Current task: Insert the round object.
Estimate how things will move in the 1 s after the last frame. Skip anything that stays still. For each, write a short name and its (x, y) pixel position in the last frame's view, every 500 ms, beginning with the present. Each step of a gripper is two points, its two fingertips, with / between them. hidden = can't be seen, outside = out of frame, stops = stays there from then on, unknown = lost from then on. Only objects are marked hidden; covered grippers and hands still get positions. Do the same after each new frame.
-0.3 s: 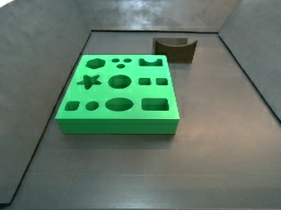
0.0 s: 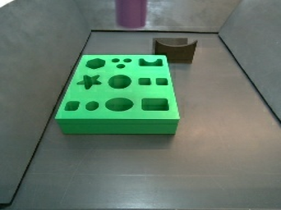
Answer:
purple cylinder: (131, 4) (117, 23) (118, 51)
robot gripper: outside (101, 19)/(133, 21) (104, 48)/(132, 49)

